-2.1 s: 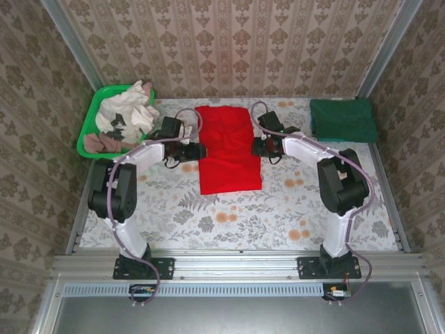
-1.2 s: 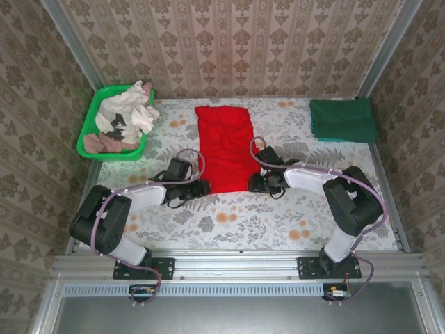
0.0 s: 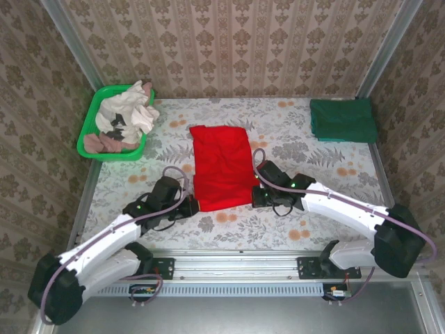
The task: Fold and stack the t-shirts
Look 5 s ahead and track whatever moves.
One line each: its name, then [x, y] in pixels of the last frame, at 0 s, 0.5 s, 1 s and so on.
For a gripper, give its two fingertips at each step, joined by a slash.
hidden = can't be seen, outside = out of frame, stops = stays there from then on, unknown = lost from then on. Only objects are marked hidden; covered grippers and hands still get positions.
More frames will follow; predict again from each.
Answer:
red t-shirt: [223, 169] [222, 159] [222, 151] [221, 146] [220, 141] [220, 148] [220, 171] [229, 180] [229, 177] [224, 175] [223, 175]
robot's left gripper: [198, 205]/[198, 205] [191, 164]/[192, 163] [193, 136]/[193, 136] [192, 120]/[197, 118] [189, 139]/[197, 135] [192, 148]/[199, 145] [187, 175]/[194, 172] [208, 156]/[215, 154] [208, 156]/[213, 155] [198, 144]/[207, 143] [234, 165]/[242, 166]
robot's right gripper: [255, 197]/[256, 197] [247, 155]/[248, 155] [244, 131]/[244, 131] [242, 124]/[245, 125] [247, 126]/[260, 129] [224, 128]/[236, 129] [224, 165]/[238, 163] [241, 158]/[251, 159] [242, 150]/[250, 152] [255, 139]/[268, 142] [324, 114]/[337, 119]

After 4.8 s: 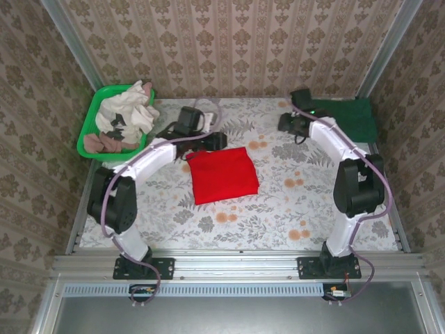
red t-shirt: [223, 175] [222, 176] [201, 184] stops
folded dark green t-shirt stack: [343, 120] [342, 121] [330, 128] [290, 142] [268, 149] [261, 151] stops
robot's left gripper: [216, 142]/[225, 142] [232, 167]/[241, 168] [210, 172]/[219, 172] [207, 172]/[215, 172] [204, 172]/[214, 171] [172, 164]/[192, 159] [162, 203]/[177, 193] [164, 202]/[169, 197] [173, 190]/[182, 182] [174, 196]/[181, 189] [177, 189]/[178, 188]
robot's right gripper: [284, 125]/[297, 129] [327, 111]/[340, 116] [313, 122]/[326, 127] [274, 140]/[287, 144] [243, 148]/[257, 152] [223, 148]/[240, 149] [208, 174]/[223, 171] [212, 173]/[229, 170] stops

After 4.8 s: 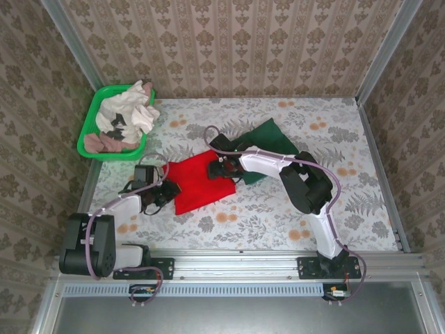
red t-shirt: [200, 182] [199, 182] [198, 182] [198, 181] [202, 171] [226, 135] [258, 137] [265, 143] [265, 148] [264, 151] [263, 152]
robot's left gripper: [178, 191]/[179, 190] [178, 190]/[179, 189] [176, 190]/[177, 189] [176, 191]/[178, 190] [181, 178]/[181, 177] [199, 136]/[199, 136] [242, 146]/[243, 146] [242, 151]/[242, 151] [246, 154]/[247, 154] [237, 164]/[245, 163] [229, 148]/[236, 148]
robot's right gripper: [213, 174]/[228, 173] [212, 174]/[221, 174] [216, 172]/[229, 171] [216, 174]/[223, 173] [217, 167]/[218, 167] [240, 124]/[240, 124] [279, 125]/[279, 125] [281, 133]/[282, 133] [281, 135]/[281, 135] [282, 134]/[288, 135] [271, 136]/[277, 137]

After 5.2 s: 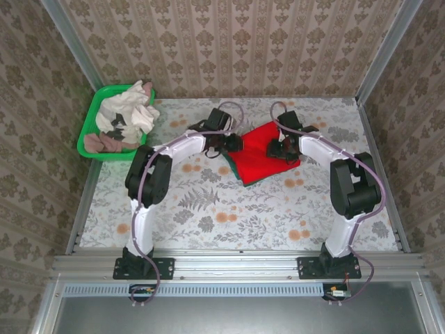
red t-shirt: [263, 153] [261, 153] [261, 154] [270, 148] [287, 138] [322, 123] [328, 122] stops
folded dark green t-shirt stack: [260, 153] [260, 153] [260, 154] [268, 149] [284, 140] [318, 126] [325, 125] stops
robot's left gripper: [235, 148]/[241, 147] [229, 145]/[240, 143] [173, 154]/[194, 150] [156, 171]/[178, 165] [153, 172]/[175, 165] [151, 171]/[172, 164] [146, 174]/[168, 166] [143, 174]/[165, 166] [126, 176]/[151, 172] [131, 161]/[155, 158] [135, 158]/[159, 158]
robot's right gripper: [270, 154]/[281, 156] [254, 136]/[272, 137] [256, 136]/[279, 134] [249, 159]/[272, 153] [278, 141]/[301, 140] [314, 125]/[337, 127] [309, 117]/[331, 119] [308, 127]/[332, 128] [309, 146]/[335, 150] [299, 152]/[323, 154] [302, 155]/[326, 157]

